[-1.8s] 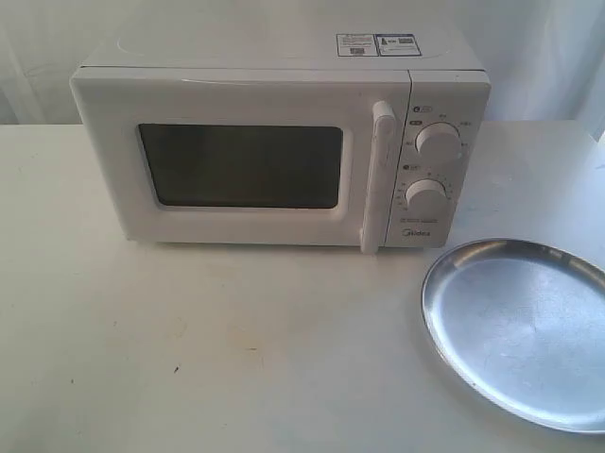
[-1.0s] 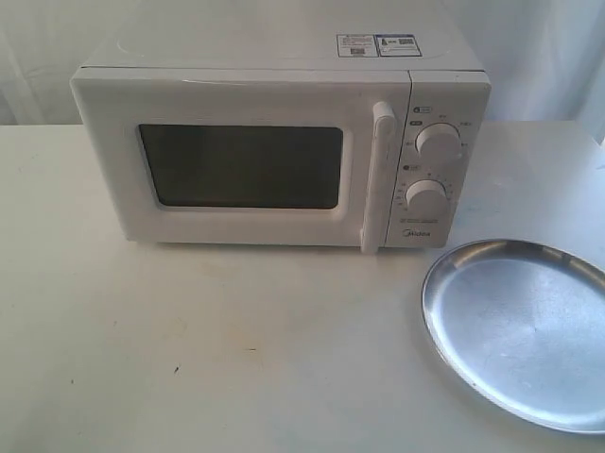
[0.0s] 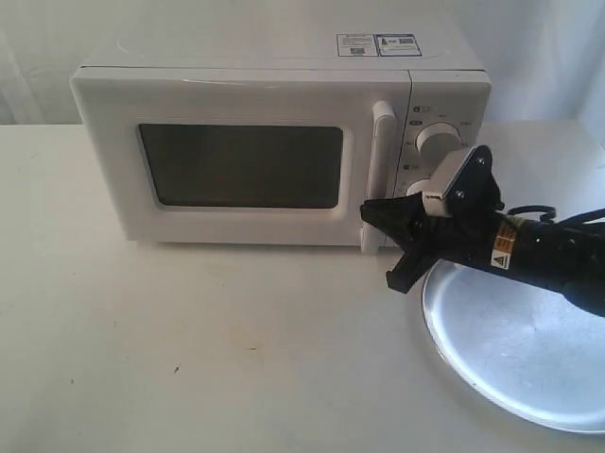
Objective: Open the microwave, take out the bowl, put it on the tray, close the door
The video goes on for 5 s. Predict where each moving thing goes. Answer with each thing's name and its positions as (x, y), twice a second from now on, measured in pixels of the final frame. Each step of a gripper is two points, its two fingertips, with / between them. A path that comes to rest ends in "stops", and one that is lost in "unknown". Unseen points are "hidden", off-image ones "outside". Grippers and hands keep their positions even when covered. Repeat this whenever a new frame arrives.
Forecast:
white microwave door: (246, 159) (246, 159) (244, 166) (241, 180) (243, 171) (245, 166) (245, 166) (198, 233) (119, 255) (54, 269) (52, 269)
robot's right gripper: (375, 207)/(377, 205) (367, 242)/(397, 207) (353, 194)/(366, 182) (359, 247)/(370, 228) (371, 272)/(383, 249) (385, 205)/(433, 160) (351, 239)/(390, 201) (325, 404)/(335, 352) (336, 227)/(354, 203) (243, 188)/(272, 147) (257, 187)/(259, 184)

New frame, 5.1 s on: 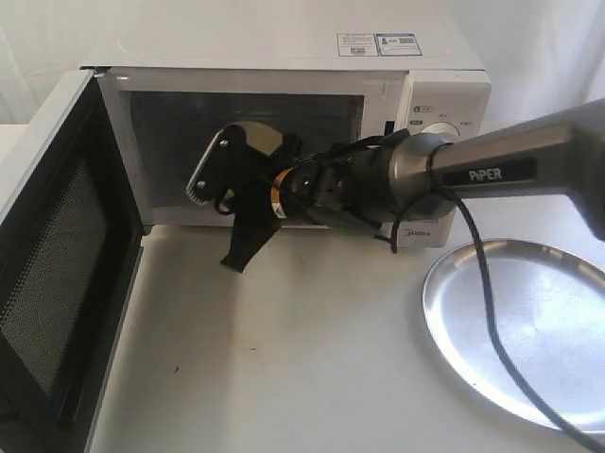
white microwave door: (51, 269) (51, 269) (51, 269) (51, 269) (51, 269) (51, 269) (92, 247) (246, 159) stops
cream bowl: (257, 154) hidden (512, 281) (512, 281) (512, 281) hidden hidden hidden (512, 281) stops
robot's right gripper: (238, 202)/(240, 199) (466, 319)/(469, 315) (502, 300)/(508, 294) (348, 198)/(352, 194) outside outside outside (194, 6)/(194, 6) outside outside outside

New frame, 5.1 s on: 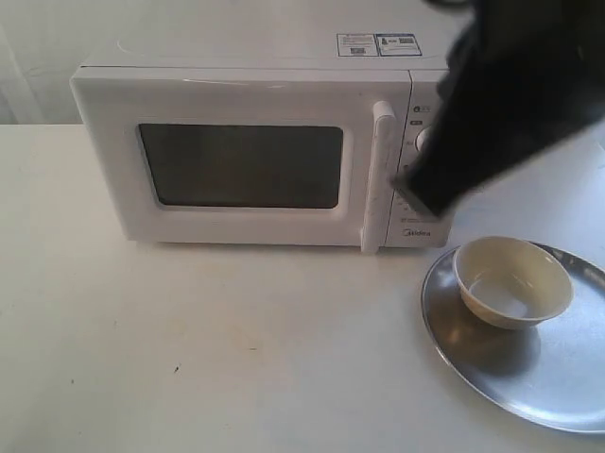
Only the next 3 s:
robot's right gripper: (459, 65)/(459, 65) (533, 407)/(533, 407) outside outside outside outside outside

